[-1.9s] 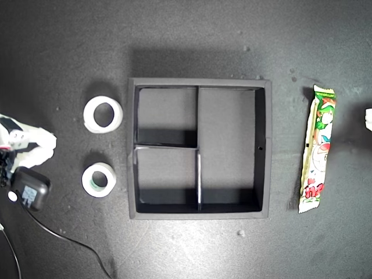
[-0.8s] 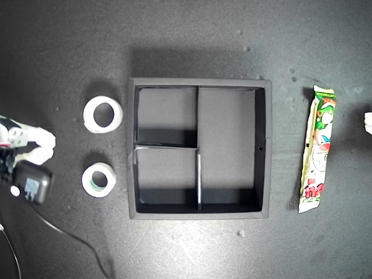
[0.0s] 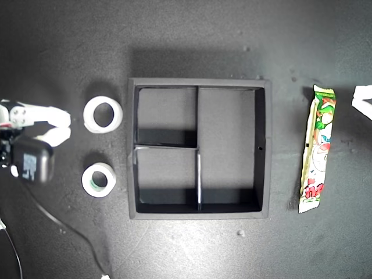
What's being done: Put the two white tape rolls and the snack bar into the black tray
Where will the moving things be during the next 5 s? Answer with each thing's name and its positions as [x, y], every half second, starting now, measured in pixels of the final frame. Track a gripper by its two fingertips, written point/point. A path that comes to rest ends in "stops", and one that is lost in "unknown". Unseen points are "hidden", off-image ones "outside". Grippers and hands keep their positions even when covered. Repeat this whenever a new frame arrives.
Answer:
large white tape roll: [103, 115] [103, 115] [103, 115] [103, 114] [103, 113] [103, 113] [103, 111] [99, 108] [92, 104] [102, 111] [134, 116]
snack bar in green wrapper: [317, 149] [317, 149] [317, 149] [317, 149] [317, 149] [317, 149] [317, 149] [317, 149] [320, 150] [320, 157] [273, 169]
left gripper: [70, 121]/[69, 132] [95, 112]/[92, 137] [95, 109]/[82, 139] [96, 113]/[76, 143] [101, 111]/[82, 136] [107, 110]/[87, 129] [109, 109]/[92, 123] [104, 109]/[92, 119] [96, 109]/[87, 119] [107, 117]/[95, 130] [143, 122]/[131, 135]
right gripper: [355, 92]/[353, 102] [353, 81]/[349, 98] [334, 91]/[339, 114] [303, 114]/[323, 134] [302, 124]/[325, 141] [302, 135]/[328, 149] [300, 141]/[328, 152] [299, 139]/[325, 152] [305, 142]/[328, 154] [304, 149]/[328, 161] [253, 164]/[281, 174]

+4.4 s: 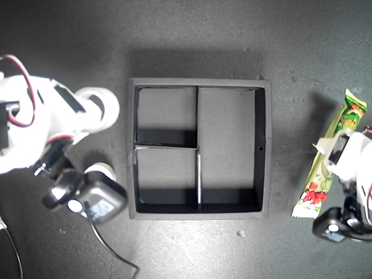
large white tape roll: [95, 110] [128, 115] [160, 120] [172, 119] [168, 119] stops
snack bar in green wrapper: [330, 155] [283, 167] [236, 179] [237, 183] [220, 165] [219, 161] [218, 157] stops
left gripper: [99, 116]/[88, 130] [136, 121]/[124, 134] [173, 127]/[159, 138] [192, 127]/[174, 139] [188, 125]/[170, 142] [142, 150]/[123, 170] [96, 175]/[76, 198] [93, 179]/[73, 200] [100, 177]/[81, 196] [106, 176]/[89, 192] [107, 179]/[97, 190]
right gripper: [314, 145]/[337, 159] [263, 161]/[290, 171] [212, 177]/[243, 184] [215, 178]/[244, 187] [206, 173]/[243, 184] [281, 162]/[302, 174] [355, 151]/[360, 164] [365, 152]/[366, 163] [357, 154]/[360, 165] [351, 154]/[353, 163] [350, 141]/[351, 151]

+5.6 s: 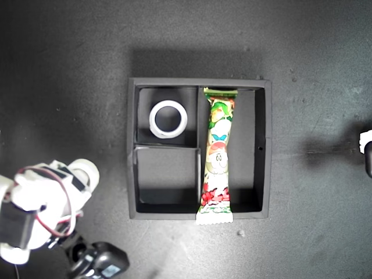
small white tape roll: [82, 176] [112, 199] [153, 204] [165, 193] [161, 183] [157, 187] [154, 189] stops
left gripper: [88, 180]/[82, 192] [116, 200]/[110, 216] [158, 204]/[152, 220] [170, 194]/[163, 210] [159, 179]/[149, 197] [106, 163]/[99, 177] [66, 147]/[61, 159] [59, 138]/[57, 149] [56, 135]/[55, 146] stops

